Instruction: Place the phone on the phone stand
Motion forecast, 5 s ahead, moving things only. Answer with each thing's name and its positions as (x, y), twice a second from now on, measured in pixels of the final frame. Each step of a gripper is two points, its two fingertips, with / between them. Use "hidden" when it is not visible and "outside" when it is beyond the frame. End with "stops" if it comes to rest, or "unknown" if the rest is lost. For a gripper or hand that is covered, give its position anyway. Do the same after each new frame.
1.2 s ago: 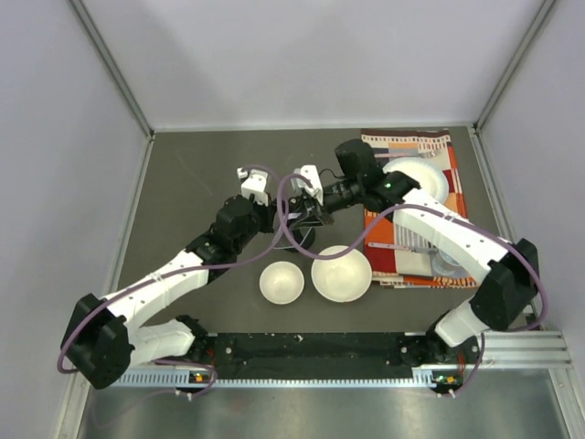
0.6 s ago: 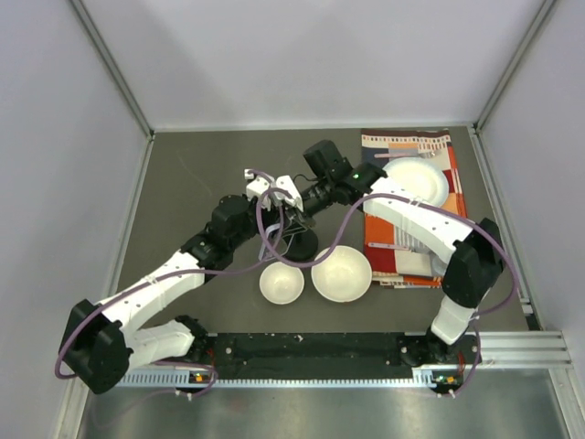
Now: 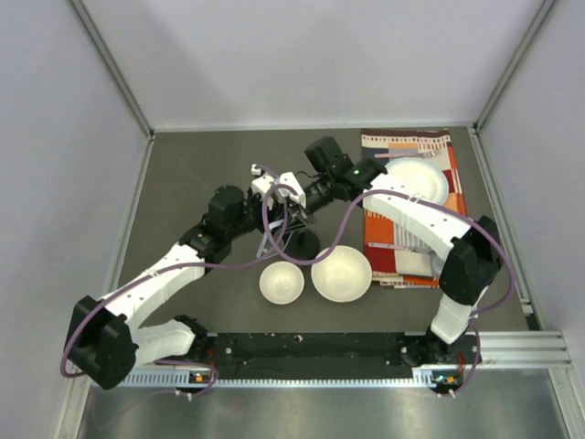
phone with lavender case: (271, 236) (277, 233) (283, 227) (284, 223) (279, 220) (276, 220) (292, 194) (294, 193) (298, 189) (304, 185) (309, 193)
black phone stand: (294, 241) (296, 242) (297, 235) (292, 233) (284, 234) (283, 234) (299, 207) (301, 206) (303, 203) (304, 201) (309, 206)
robot's left gripper: (287, 211)/(287, 211) (290, 214)/(290, 214) (290, 210)/(290, 210) (268, 208)/(268, 208) (263, 207)/(263, 207) (258, 212)/(258, 212) (235, 216)/(247, 215) (248, 222)/(263, 222) (252, 213)/(264, 212) (260, 219)/(271, 219) (262, 223)/(274, 223)
robot's right gripper: (272, 232)/(271, 229) (281, 225)/(280, 223) (283, 217)/(282, 215) (284, 205)/(284, 203) (281, 200)/(283, 198) (274, 202)/(275, 200) (287, 182)/(288, 180) (291, 179)/(297, 173) (296, 179)/(300, 175) (302, 175)/(304, 173) (305, 184)/(316, 175)

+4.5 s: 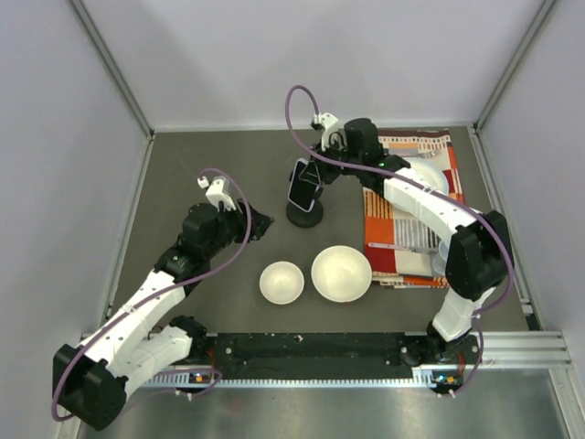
phone with lavender case: (304, 185) (309, 193) (309, 193) (307, 191) (310, 183) (323, 166) (326, 164) stops
black phone stand: (304, 201) (309, 207) (309, 207) (308, 206) (308, 200) (321, 184) (324, 180) stops
robot's left gripper: (261, 220)/(271, 219) (262, 223)/(274, 223) (275, 204)/(290, 207) (275, 233)/(287, 238) (278, 232)/(290, 237) (287, 229)/(298, 234) stops
robot's right gripper: (302, 175)/(305, 173) (305, 184)/(316, 174) (309, 192)/(325, 178) (308, 187)/(310, 184) (318, 171)/(318, 169) (327, 156)/(328, 154) (331, 154)/(331, 153) (330, 157)/(333, 148) (330, 158)/(336, 142) (327, 155)/(336, 137) (356, 129)/(380, 102)

